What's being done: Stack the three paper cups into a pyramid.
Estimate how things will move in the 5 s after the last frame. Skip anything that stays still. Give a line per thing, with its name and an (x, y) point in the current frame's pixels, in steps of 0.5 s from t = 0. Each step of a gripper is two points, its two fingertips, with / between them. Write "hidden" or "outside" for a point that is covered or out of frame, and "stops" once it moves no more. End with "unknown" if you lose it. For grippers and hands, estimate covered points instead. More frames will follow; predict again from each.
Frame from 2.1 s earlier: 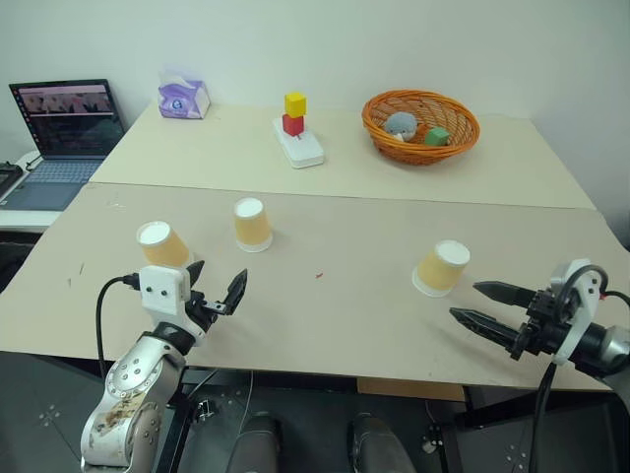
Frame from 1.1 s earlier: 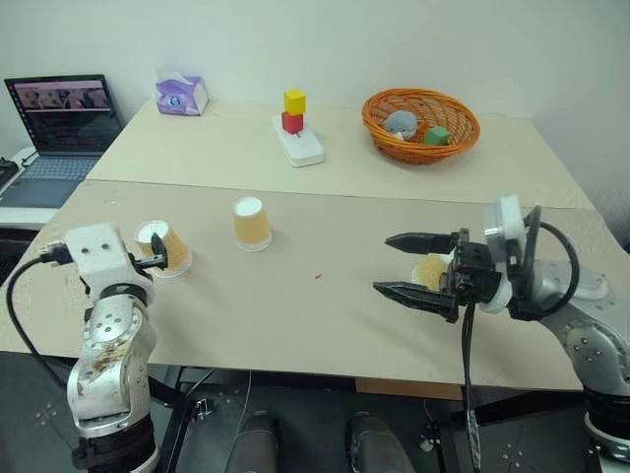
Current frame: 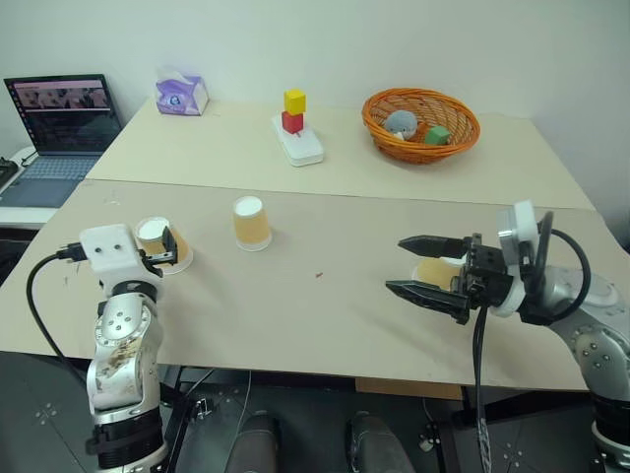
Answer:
yellow paper cup: (163, 246) (163, 246) (166, 211) (170, 167) (208, 138) (333, 189) (357, 244) (351, 257) stops
left gripper: (120, 231)/(166, 226) (131, 225)/(175, 221) (138, 192)/(180, 190) (145, 153)/(187, 152) (188, 123)/(226, 128) (321, 161)/(346, 182) (355, 215)/(371, 242) (348, 228)/(365, 257) (340, 200)/(366, 228) (315, 144)/(355, 160) (231, 168)/(274, 169)
right gripper: (398, 243)/(385, 284) (402, 241)/(387, 281) (403, 240)/(387, 278) (404, 237)/(388, 275) (409, 238)/(391, 275) (424, 252)/(404, 290) (448, 265)/(424, 300) (469, 268)/(443, 300) (458, 264)/(435, 296) (454, 262)/(431, 293) (447, 261)/(426, 292)

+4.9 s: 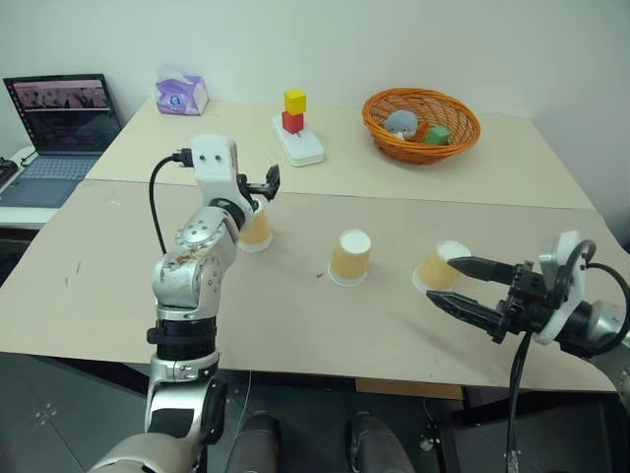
yellow paper cup: (252, 225) (252, 225) (252, 225) (252, 225) (257, 213) (270, 207) (284, 238) (301, 250) (303, 250) (307, 249) (314, 250)
left gripper: (233, 163)/(277, 165) (222, 187)/(264, 188) (228, 188)/(270, 190) (232, 200)/(271, 202) (241, 195)/(273, 198) (258, 188)/(289, 198) (278, 212)/(302, 236) (297, 223)/(318, 250) (300, 224)/(320, 251) (306, 223)/(325, 249) (311, 211)/(333, 241)

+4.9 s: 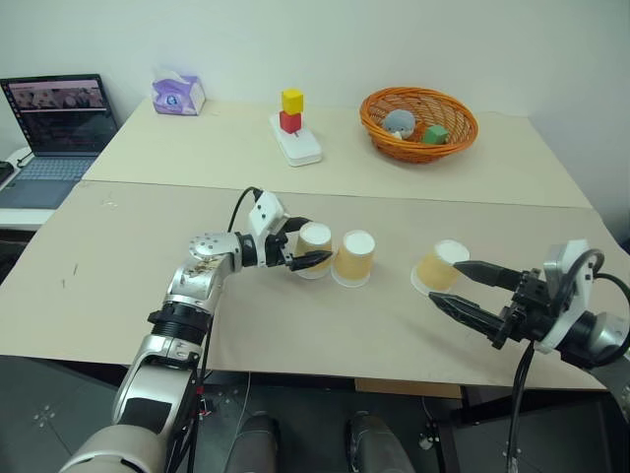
yellow paper cup: (439, 268) (439, 268) (439, 268) (439, 268) (439, 268) (439, 268) (438, 266) (443, 248) (430, 206) (392, 202) (354, 198)
left gripper: (312, 221)/(333, 253) (308, 171)/(335, 193) (336, 157)/(356, 191) (347, 231)/(353, 277) (343, 242)/(350, 286) (338, 233)/(348, 274) (324, 236)/(335, 275) (301, 240)/(315, 275) (289, 242)/(306, 273) stops
right gripper: (454, 264)/(429, 294) (455, 262)/(430, 291) (494, 249)/(463, 272) (499, 252)/(464, 266) (484, 255)/(452, 267) (472, 256)/(441, 266) (459, 250)/(430, 262) (459, 232)/(430, 240) (446, 190)/(417, 200) (404, 183)/(380, 199) (361, 176)/(343, 198)

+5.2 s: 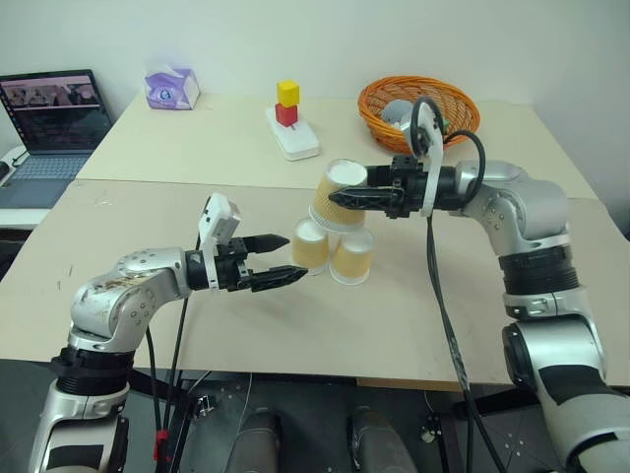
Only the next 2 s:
yellow paper cup: (339, 196) (335, 205) (338, 212) (338, 218) (338, 218)
left gripper: (290, 240)/(309, 270) (291, 240)/(309, 269) (293, 237)/(311, 265) (278, 218)/(297, 239) (246, 183)/(266, 190)
right gripper: (345, 173)/(328, 197) (340, 182)/(323, 206) (344, 186)/(327, 212) (378, 179)/(363, 205) (442, 159)/(428, 177)

